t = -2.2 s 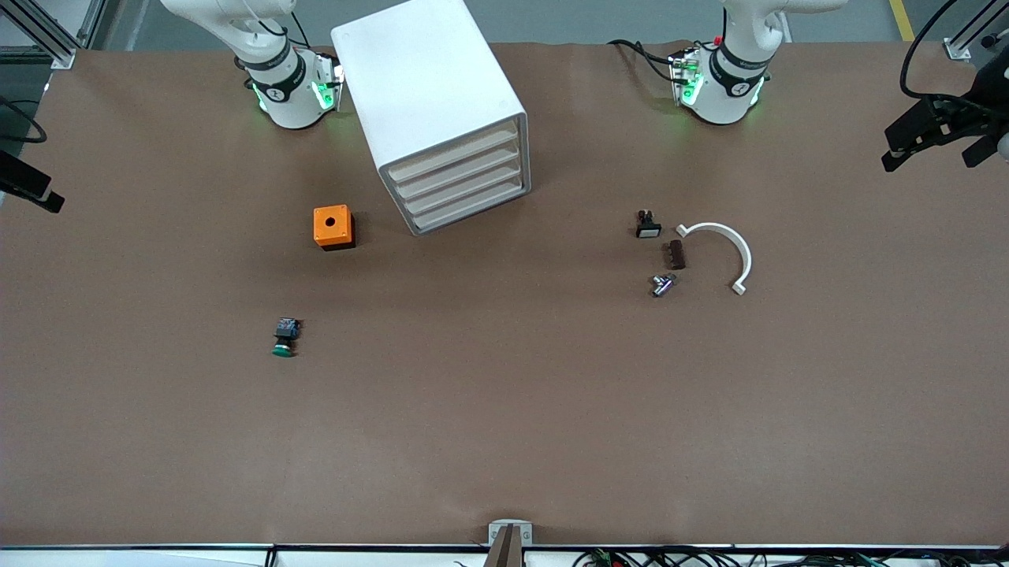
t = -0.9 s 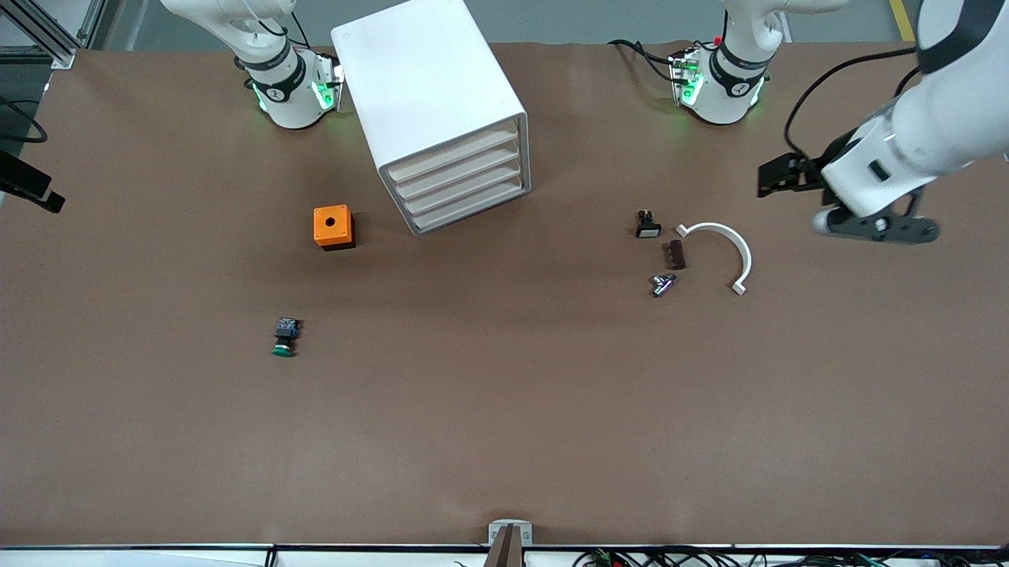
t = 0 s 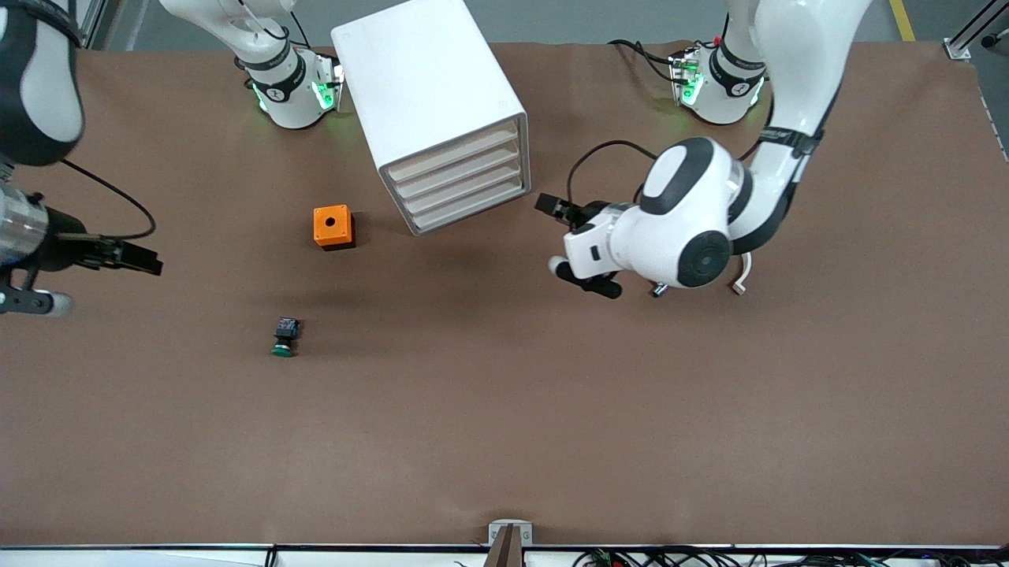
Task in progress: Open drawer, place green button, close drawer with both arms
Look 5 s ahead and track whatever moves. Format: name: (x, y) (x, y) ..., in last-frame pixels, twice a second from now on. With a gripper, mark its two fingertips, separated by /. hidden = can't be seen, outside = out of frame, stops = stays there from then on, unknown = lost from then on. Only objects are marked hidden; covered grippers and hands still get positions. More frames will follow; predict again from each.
green push button: (287, 337) (287, 337) (287, 337) (287, 337) (287, 337) (287, 337) (278, 333) (269, 329) (289, 308) (335, 271) (381, 235)
white drawer: (451, 164) (451, 164) (451, 164) (451, 164) (451, 164) (451, 164) (456, 173) (461, 182) (466, 190) (470, 199) (474, 208)
robot's left gripper: (541, 204)/(580, 223) (505, 213)/(531, 233) (484, 209)/(498, 228) (450, 189)/(464, 208) (448, 189)/(458, 204) (446, 188)/(450, 194) (449, 194)/(451, 198) (463, 216)/(465, 220) (472, 234)/(474, 237) (478, 246)/(480, 249) (493, 254)/(504, 266)
robot's right gripper: (101, 263)/(157, 268) (176, 290)/(223, 299) (228, 306)/(270, 315) (248, 313)/(287, 323) (264, 324)/(302, 334) (268, 326)/(299, 335) (276, 329)/(293, 334) (271, 327)/(288, 331) (253, 296)/(273, 302) (322, 249)/(341, 260) (390, 215)/(403, 232)

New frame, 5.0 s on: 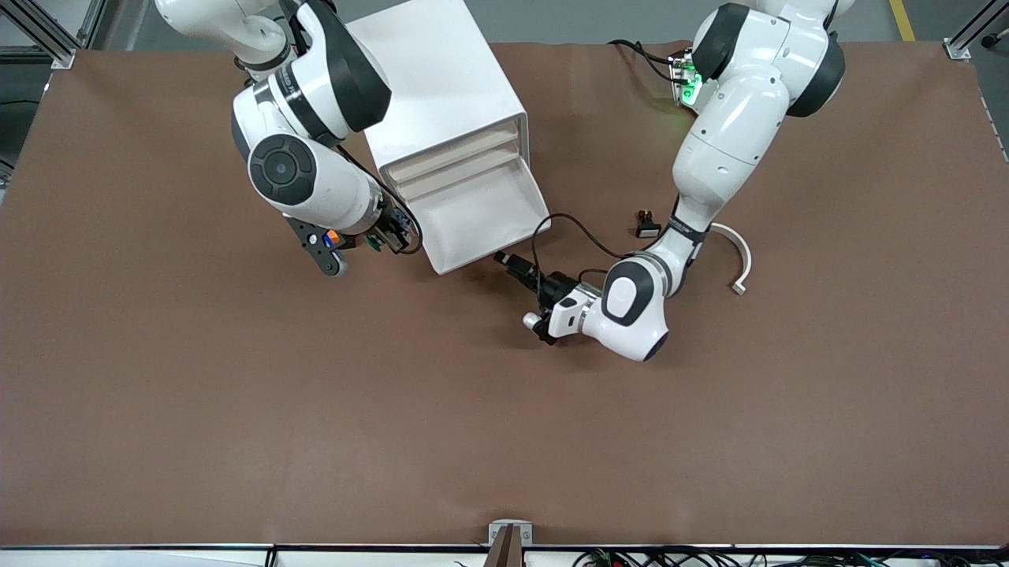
green push button: (383, 233) (438, 222) (452, 219) (464, 225) (474, 228) (478, 228) (479, 227) (479, 227) (479, 227) hidden hidden
white drawer: (475, 208) (475, 208) (475, 208) (475, 208) (475, 208) (475, 208) (475, 208) (475, 208) (472, 204) (463, 187) (454, 169)
robot's left gripper: (495, 255)/(506, 267) (543, 270)/(565, 288) (563, 280)/(588, 300) (590, 300)/(625, 315) (596, 318)/(638, 326) (574, 318)/(617, 311) (539, 308)/(579, 291) (515, 296)/(553, 277) (472, 267)/(509, 249) (448, 245)/(485, 226) (430, 228)/(466, 210)
robot's right gripper: (390, 215)/(403, 232) (447, 208)/(455, 226) (461, 204)/(469, 221) (470, 214)/(477, 230) (480, 216)/(487, 232) (481, 214)/(490, 233) (471, 176)/(489, 217) (371, 127)/(397, 180) (204, 105)/(248, 145) (102, 158)/(152, 179) (23, 186)/(81, 196)

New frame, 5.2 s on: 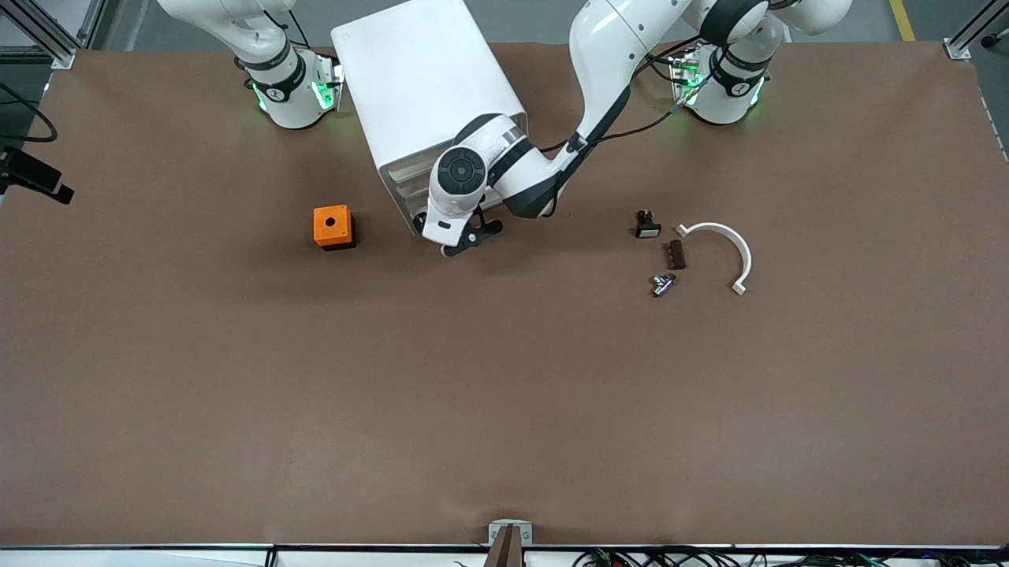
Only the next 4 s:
robot's left gripper: (427, 223)/(462, 206) (422, 219)/(457, 200) (438, 253)/(475, 238) (514, 312)/(558, 304) (616, 334)/(666, 336) (737, 330)/(793, 339) (825, 264)/(892, 272) (868, 187)/(940, 188) (880, 151)/(954, 149)
robot's right gripper: (6, 189)/(67, 198) outside/(54, 207) (18, 199)/(85, 206) (15, 201)/(83, 209) outside/(67, 206) stops

